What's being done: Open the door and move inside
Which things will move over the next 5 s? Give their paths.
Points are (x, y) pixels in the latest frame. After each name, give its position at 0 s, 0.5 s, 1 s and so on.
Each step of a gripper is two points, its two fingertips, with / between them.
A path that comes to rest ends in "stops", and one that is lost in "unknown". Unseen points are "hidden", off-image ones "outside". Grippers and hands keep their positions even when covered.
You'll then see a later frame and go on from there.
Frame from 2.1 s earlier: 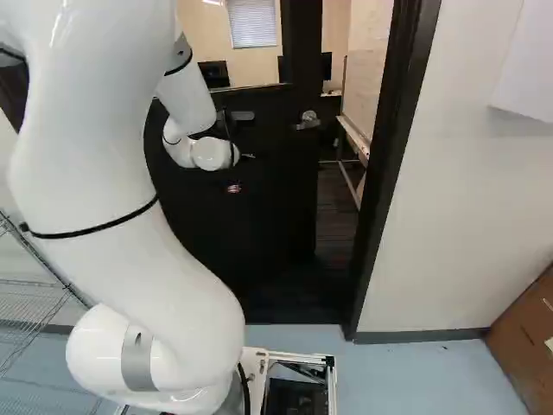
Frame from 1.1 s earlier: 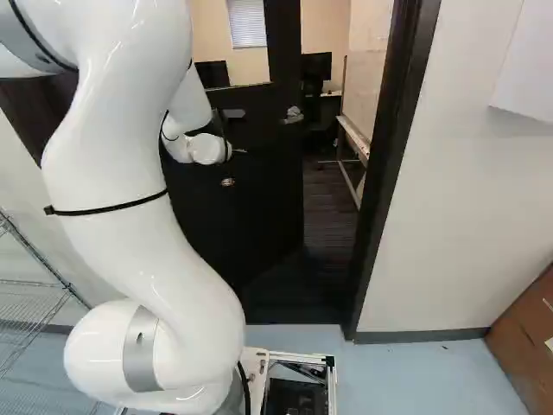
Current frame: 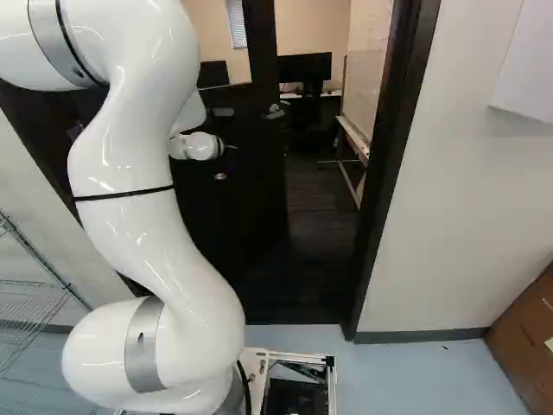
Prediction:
dark wooden door with window: (188, 137) (182, 136) (177, 135) (172, 134) (167, 133) (161, 132) (155, 132) (152, 131) (149, 131) stops
black robot gripper: (238, 128)/(246, 134) (233, 128)/(242, 134) (228, 128)/(237, 134) (222, 128)/(231, 134) (216, 129)/(225, 135) (210, 129)/(219, 135) (205, 130)/(214, 136) (205, 129)/(214, 135) (207, 129)/(215, 135) (208, 129)/(217, 135) (219, 129)/(227, 135)

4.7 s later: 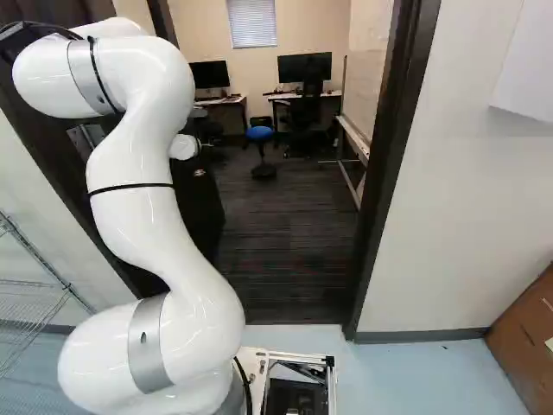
black robot gripper: (213, 129)/(221, 135) (223, 129)/(232, 135) (234, 129)/(242, 135) (245, 129)/(254, 135) (255, 130)/(264, 136) (258, 130)/(267, 136) (260, 135)/(269, 141) (262, 140)/(271, 146) (266, 154)/(275, 161) (270, 169)/(278, 176) (273, 183)/(281, 191)

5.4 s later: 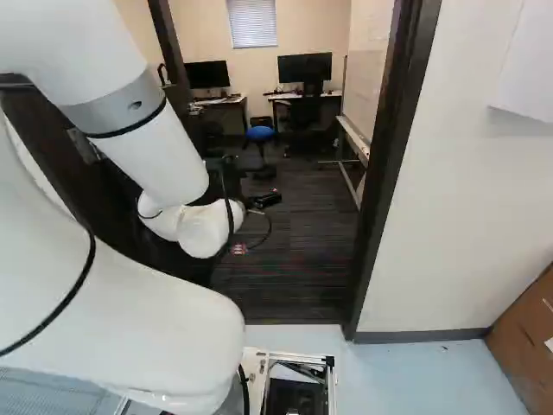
dark wooden door with window: (146, 131) (146, 131) (144, 131) (138, 135) (130, 140) (118, 148) (105, 159) (93, 172) (82, 186) (74, 202) (66, 220)

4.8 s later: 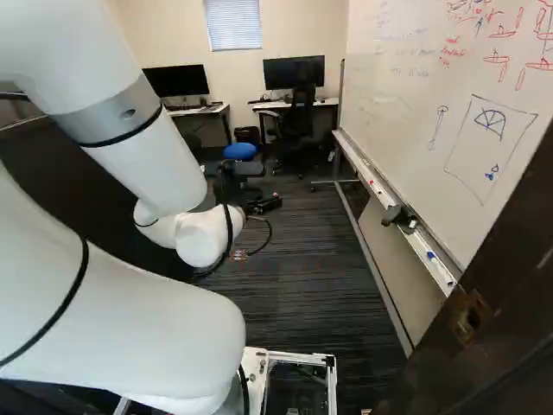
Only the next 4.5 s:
dark wooden door with window: (69, 212) (60, 232) (49, 252) (39, 272) (27, 298) (19, 331) (17, 363) (17, 387) (16, 400) (13, 405)

